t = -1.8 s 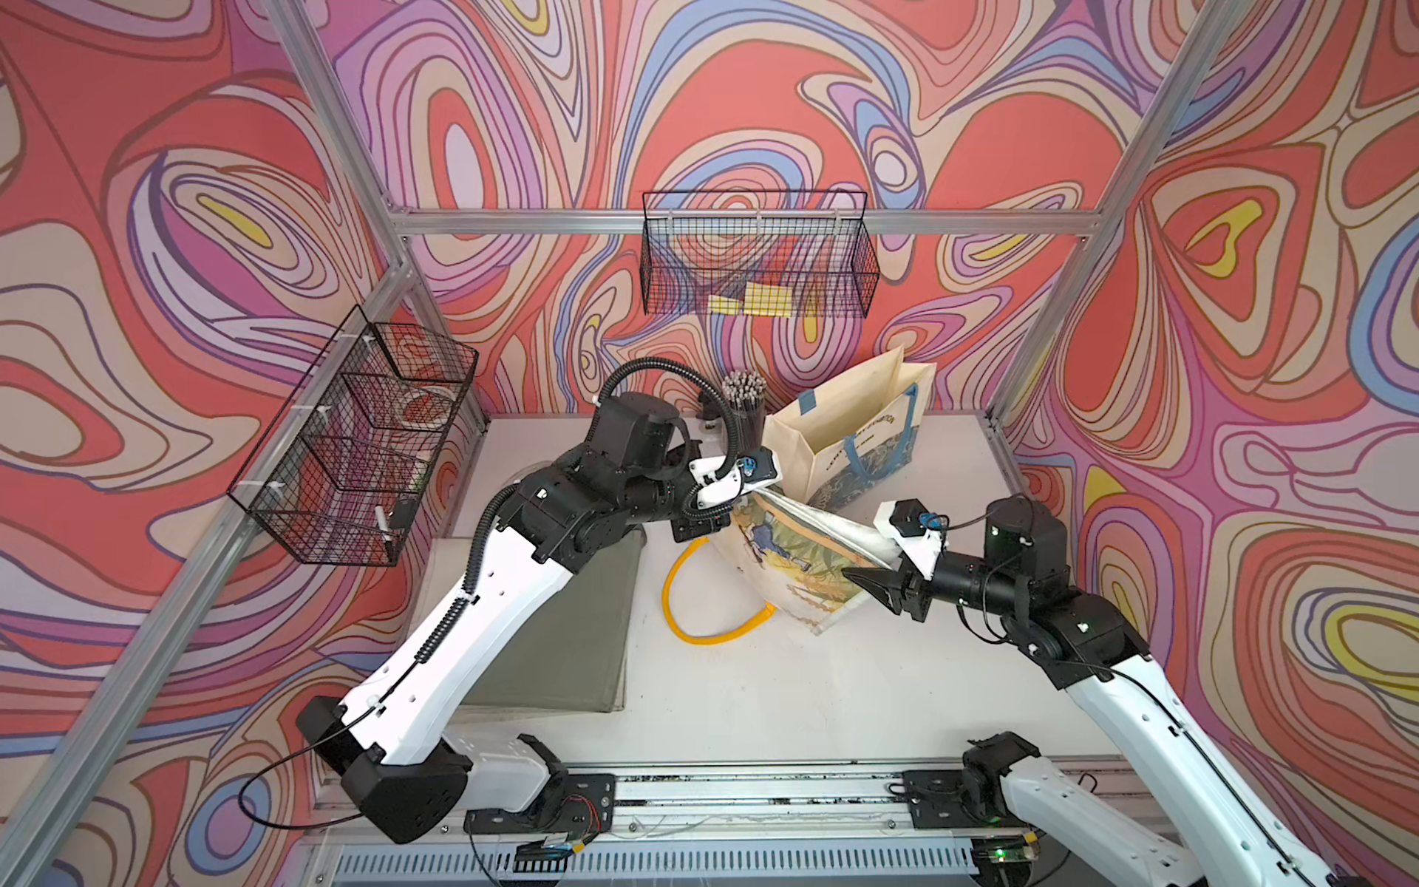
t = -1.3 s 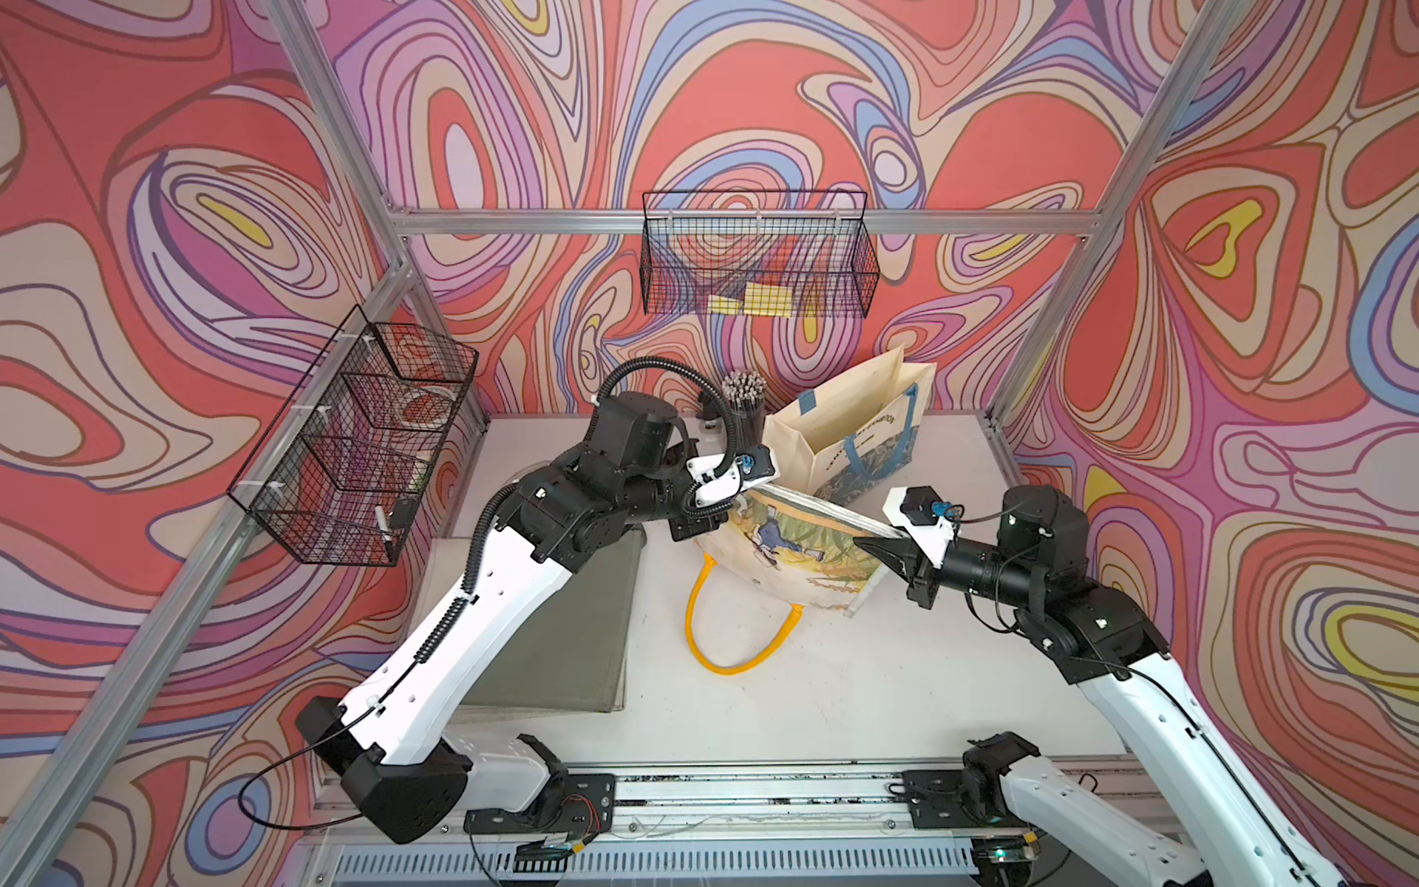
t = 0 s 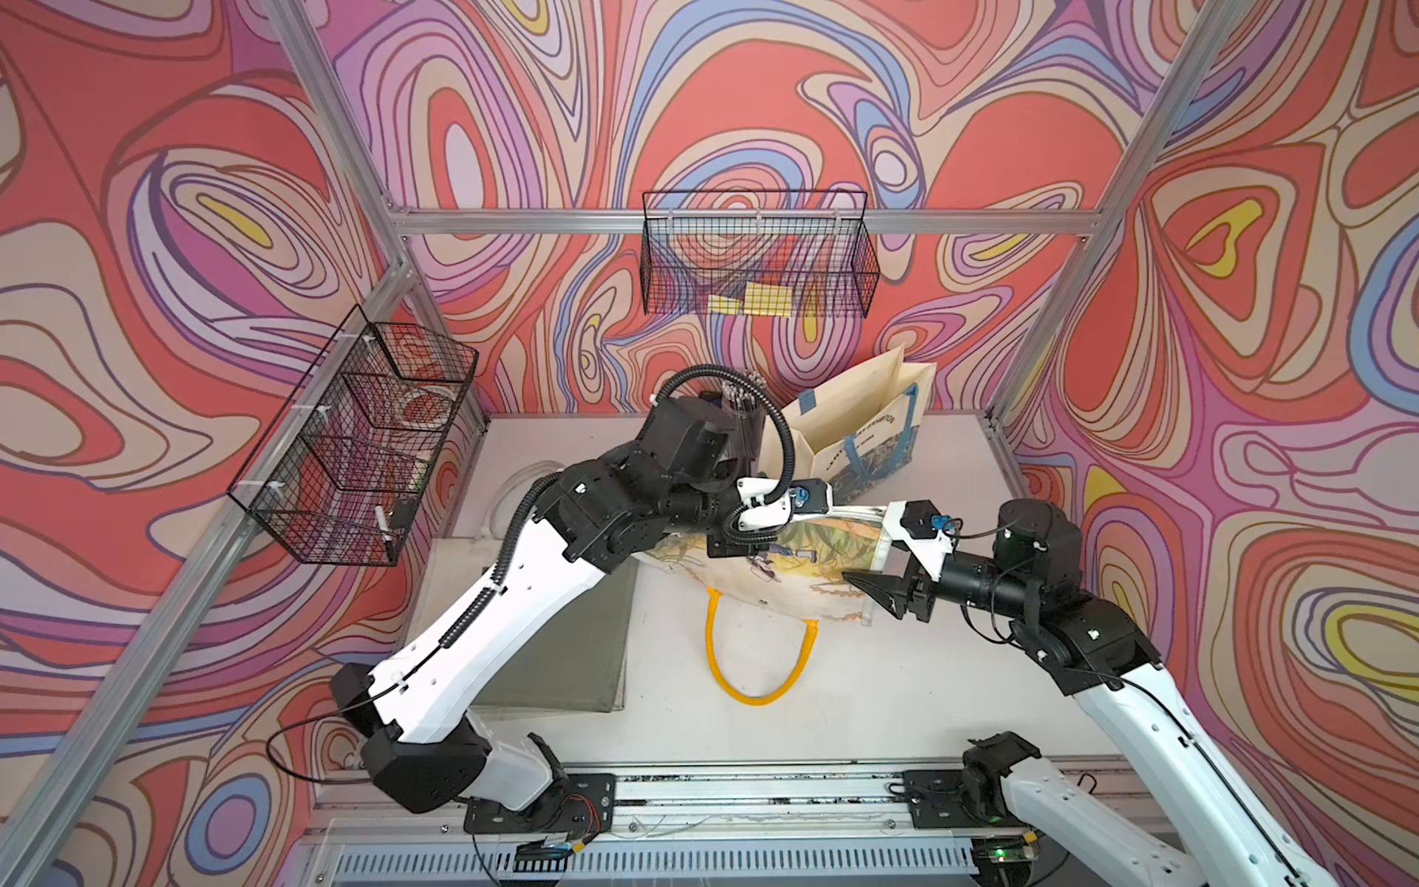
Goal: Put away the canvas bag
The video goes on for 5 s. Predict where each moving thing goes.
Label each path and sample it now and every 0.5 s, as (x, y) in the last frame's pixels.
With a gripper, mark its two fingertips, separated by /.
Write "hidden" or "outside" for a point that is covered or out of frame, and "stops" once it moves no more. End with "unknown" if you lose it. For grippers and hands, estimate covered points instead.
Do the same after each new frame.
canvas bag with yellow handles: (765, 568) (749, 565) (734, 562) (718, 559) (709, 541) (705, 510) (687, 488) (660, 426) (639, 439) (626, 465) (630, 484)
robot's left gripper: (791, 511)/(791, 515) (759, 508)/(759, 512) (738, 507)/(739, 511) (742, 504)/(743, 508) (739, 499)/(740, 503) (727, 477)/(728, 480) (677, 445)/(678, 448) (637, 369)/(639, 371) (609, 381)/(615, 387) (551, 419)/(597, 449) (530, 441)/(591, 472)
robot's right gripper: (844, 572)/(861, 530) (824, 561)/(832, 535) (797, 571)/(800, 520) (797, 580)/(801, 533) (801, 537)/(801, 535) (788, 505)/(789, 502) (735, 465)/(736, 463) (704, 418)/(706, 416) (682, 437)/(683, 435) (679, 478)/(681, 477) (682, 504)/(684, 502)

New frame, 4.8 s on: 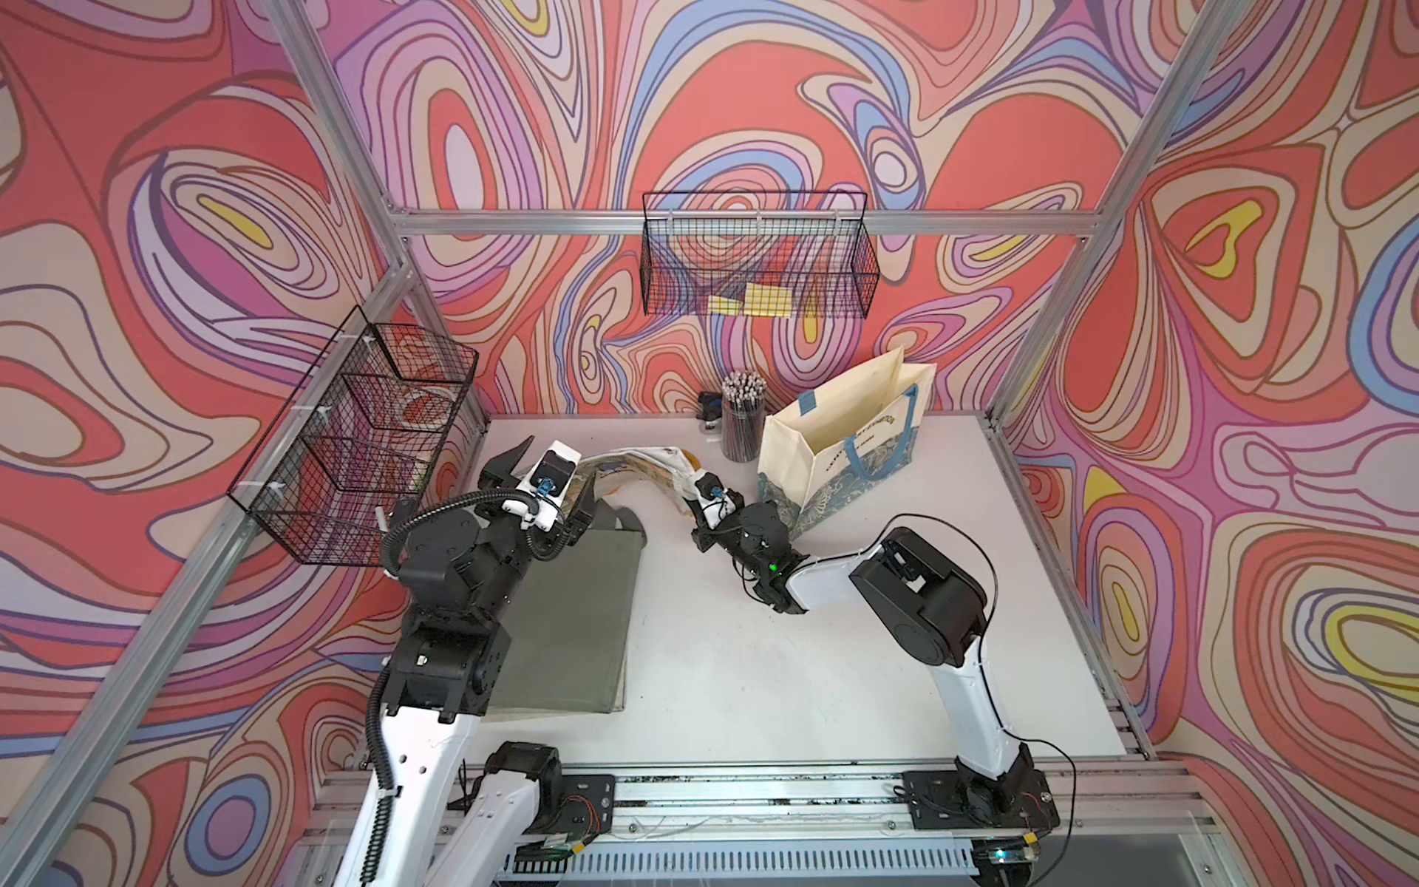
canvas bag with yellow handles: (627, 475) (634, 499) (621, 501) (607, 510) (607, 512) (599, 519) (573, 556) (566, 588) (569, 607) stops
robot's left gripper: (535, 439)/(592, 471) (543, 451)/(601, 476) (538, 522)/(590, 495) (564, 574)/(581, 514) (560, 547)/(573, 491) (563, 516)/(564, 514) (535, 551)/(536, 549) (506, 635)/(521, 602) (481, 633)/(518, 590) (486, 598)/(548, 573) (478, 587)/(542, 569)
robot's right gripper: (682, 491)/(684, 489) (684, 516)/(686, 514) (685, 520)/(687, 519) (686, 523)/(688, 522) (686, 525)/(688, 523) (683, 538)/(693, 523) (697, 562)/(721, 524) (692, 524)/(717, 497) (676, 546)/(705, 541) (677, 574)/(709, 578) (665, 564)/(681, 569)

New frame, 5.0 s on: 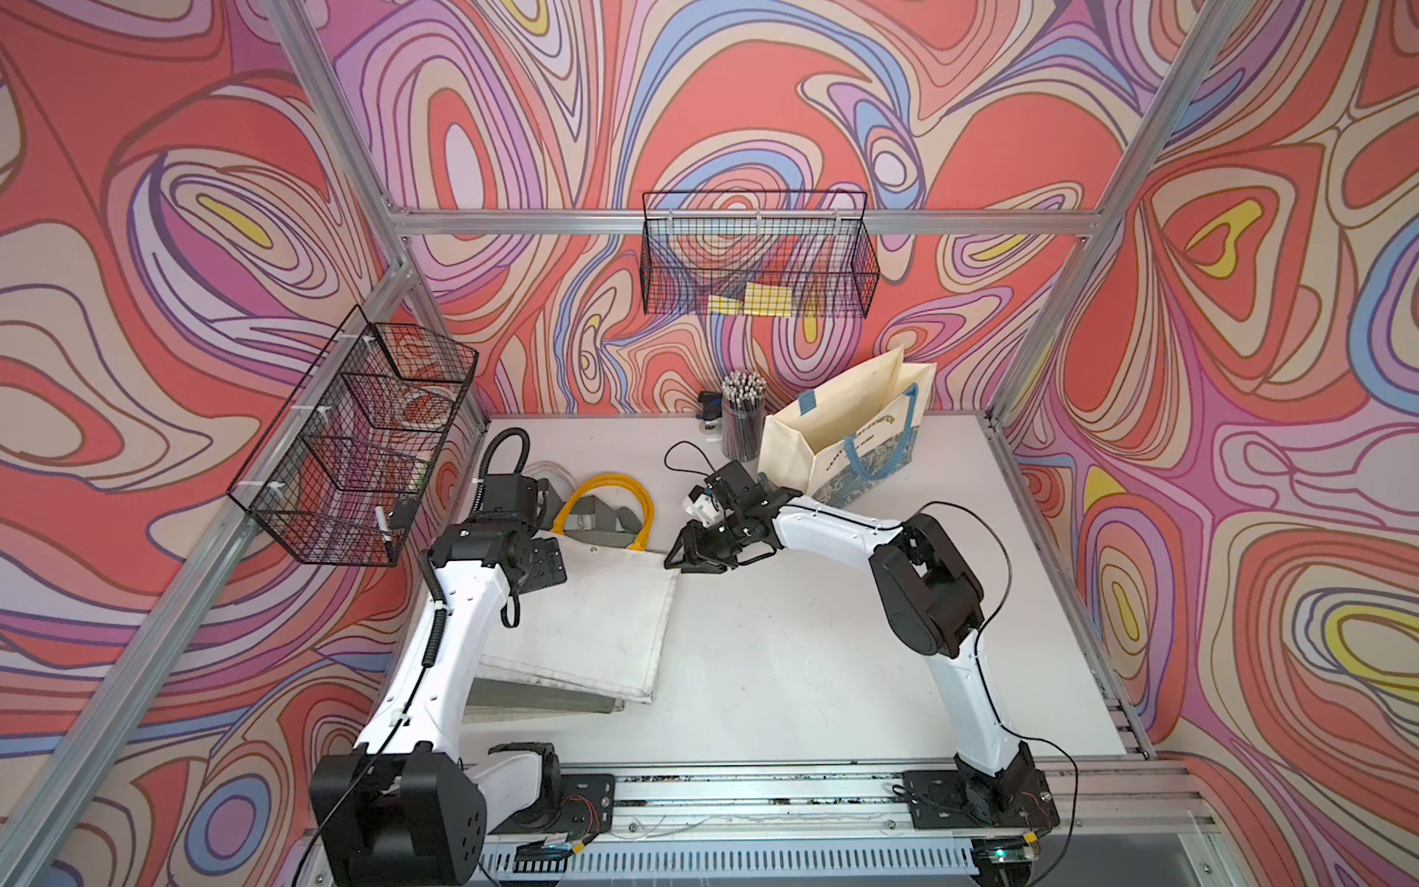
canvas bag with yellow handles: (570, 612) (550, 623) (555, 614) (555, 612) (576, 608) (601, 602) (614, 596) (614, 594) (617, 593) (607, 589) (591, 593)
robot's left gripper: (478, 587)/(542, 569) (471, 578)/(536, 560) (475, 588)/(539, 579) (504, 597)/(547, 594) (551, 614)/(563, 612) (595, 600)/(613, 595) (517, 550)/(564, 539) (521, 566)/(563, 554) (545, 559)/(546, 559) (530, 537)/(531, 537) (488, 555)/(489, 555)
robot's right gripper: (665, 564)/(681, 569) (644, 570)/(646, 570) (651, 561)/(652, 561) (652, 559)/(653, 559) (659, 558)/(660, 557) (700, 538)/(701, 538) (698, 540)/(711, 540) (697, 546)/(712, 545) (703, 548)/(704, 548) (695, 547)/(696, 547) (663, 531)/(664, 531)

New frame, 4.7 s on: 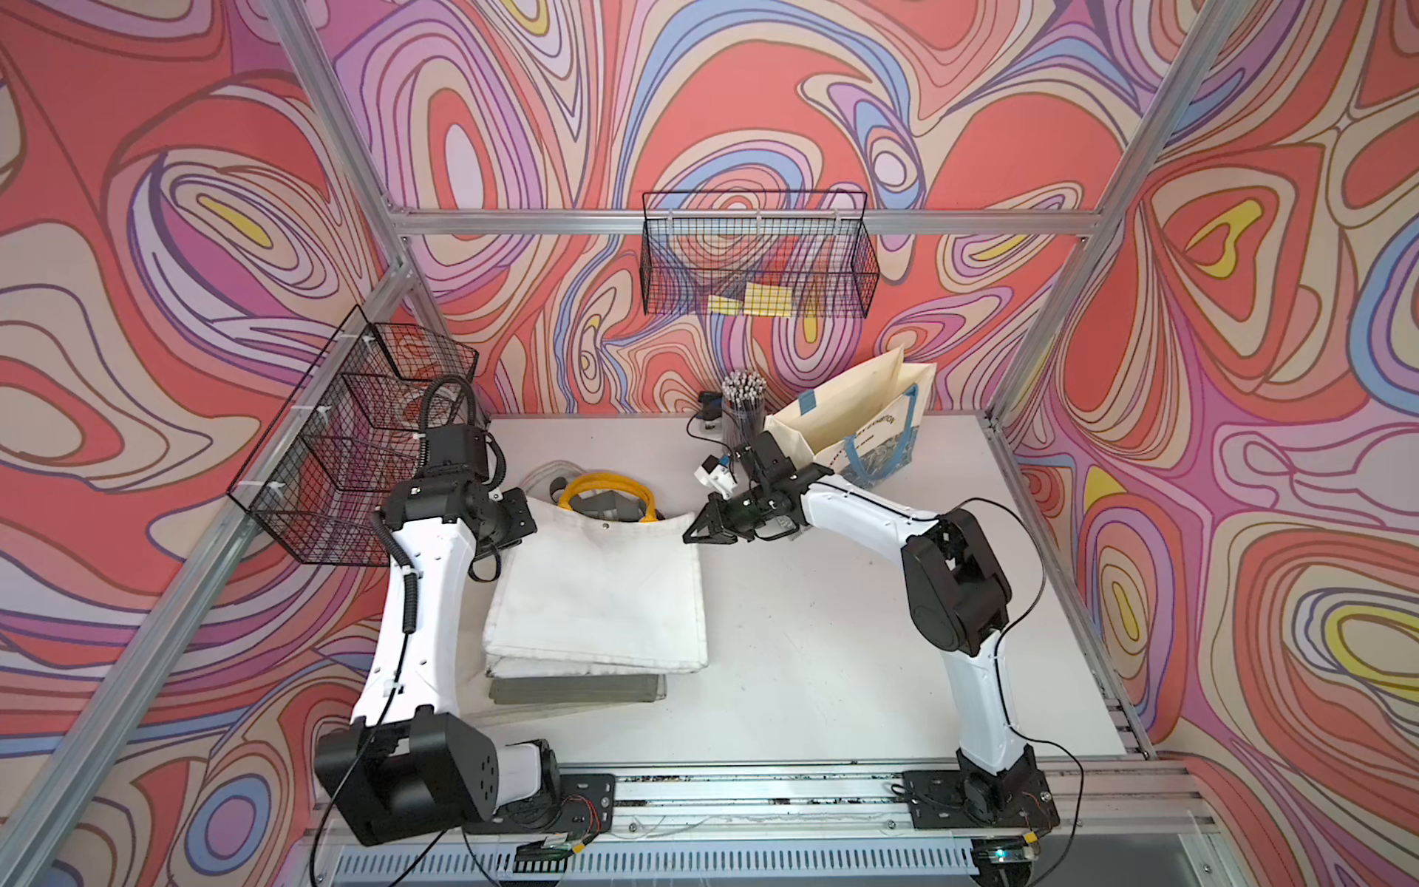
canvas bag with yellow handles: (599, 588) (587, 596) (575, 604) stops
robot's left gripper: (512, 532)/(513, 531) (483, 563)/(484, 563) (477, 548)/(492, 542) (479, 557)/(506, 545) (540, 584)/(565, 575) (545, 613)/(568, 605) (550, 600)/(574, 592) (658, 508)/(686, 515) (732, 479)/(756, 492) (729, 481)/(754, 498) (739, 500)/(763, 521)
robot's right gripper: (685, 539)/(686, 539) (659, 548)/(660, 548) (658, 558)/(667, 561) (654, 547)/(673, 549) (647, 562)/(659, 555) (649, 590)/(659, 583) (663, 592)/(676, 582) (732, 489)/(758, 476) (798, 467)/(830, 463) (807, 463)/(808, 463) (829, 497)/(831, 496)

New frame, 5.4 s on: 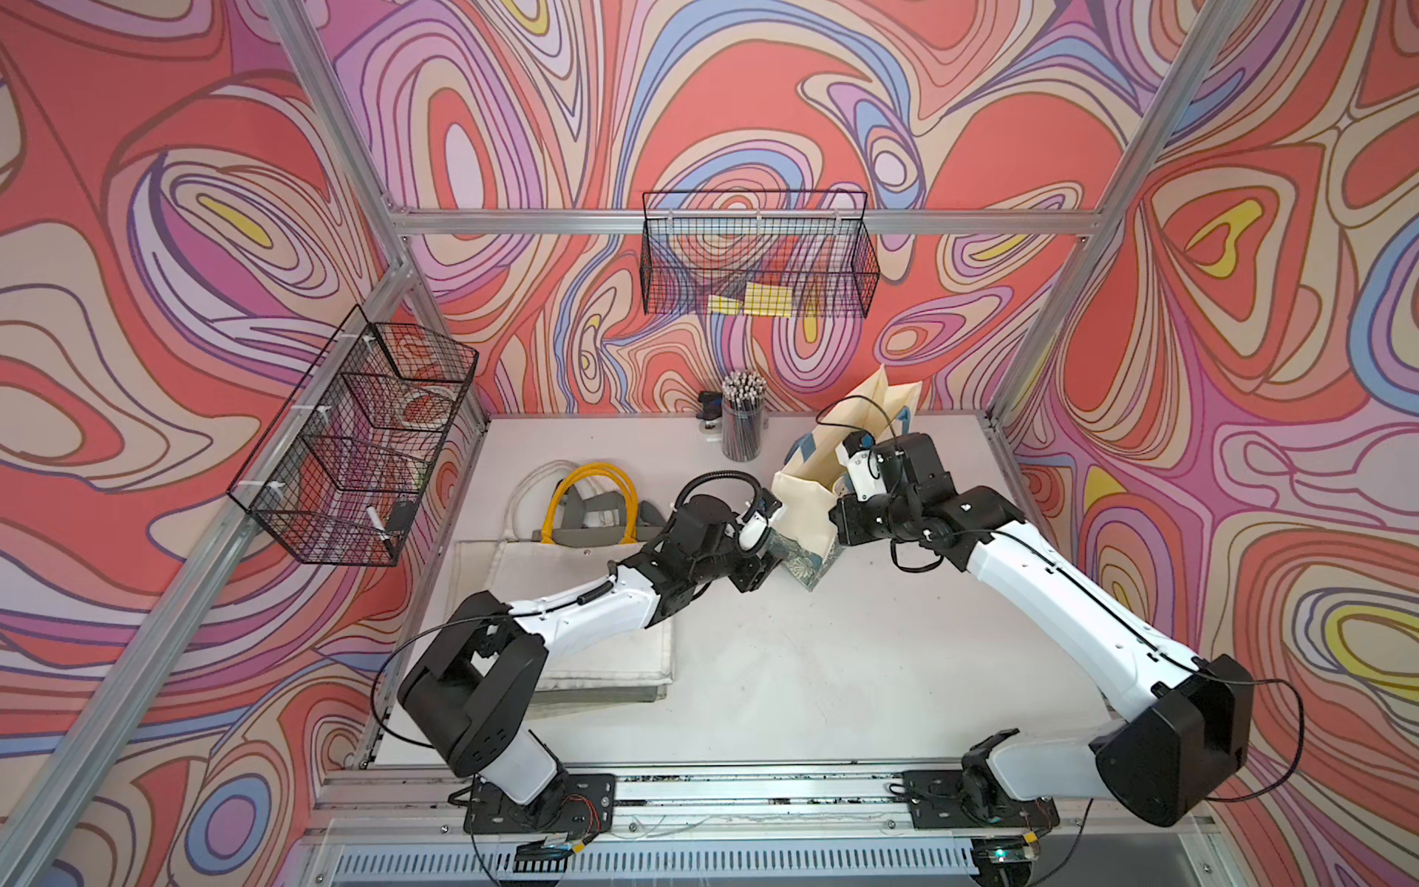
canvas bag with blue handles: (845, 475) (847, 475) (856, 475) (856, 474) (856, 473) (856, 473) (856, 472) (864, 472) (850, 516) (830, 548) (817, 563)
robot's left gripper: (764, 529)/(786, 554) (770, 516)/(796, 539) (796, 518)/(808, 528) (790, 514)/(815, 539) (787, 495)/(824, 533) (805, 490)/(836, 532) (813, 476)/(848, 515) (830, 492)/(832, 494) (793, 490)/(795, 494) (779, 517)/(779, 522) (777, 517)/(777, 522)
robot's right gripper: (831, 515)/(834, 515) (830, 536)/(848, 533) (817, 543)/(825, 542) (825, 530)/(840, 529) (863, 520)/(881, 519) (842, 539)/(856, 539) (847, 549)/(861, 549) (883, 534)/(905, 528) (857, 549)/(887, 508) (832, 542)/(849, 478) (822, 541)/(837, 480)

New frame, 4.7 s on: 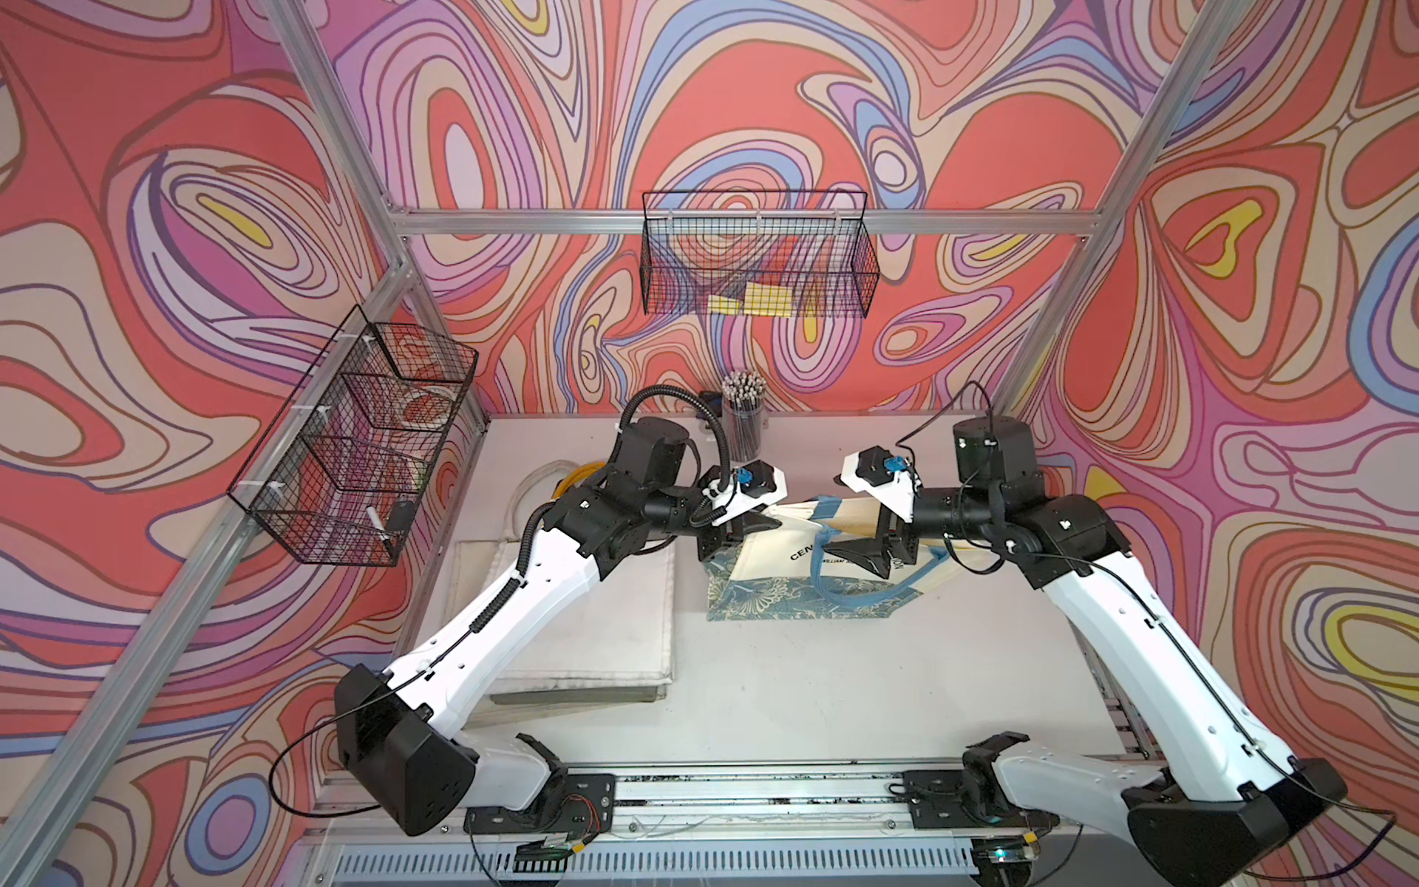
canvas bag with blue handles: (820, 563) (814, 563) (808, 560) (821, 566) (828, 571) (827, 572) (818, 590) (817, 588) (824, 592) (830, 596) (833, 582)
robot's left gripper: (778, 518)/(778, 522) (774, 520)/(774, 525) (768, 517)/(769, 523) (788, 476)/(792, 523) (795, 497)/(796, 516) (790, 511)/(790, 516) (766, 516)/(767, 520) (752, 511)/(752, 515) (754, 496)/(757, 517) (800, 487)/(802, 539) (807, 503)/(809, 526)
robot's right gripper: (825, 545)/(838, 482) (822, 541)/(835, 493) (824, 521)/(824, 519) (827, 523)/(827, 521) (827, 529)/(827, 527) (824, 535)/(828, 518) (829, 569)/(840, 531) (839, 571)/(847, 544) (847, 559)/(848, 557) stops

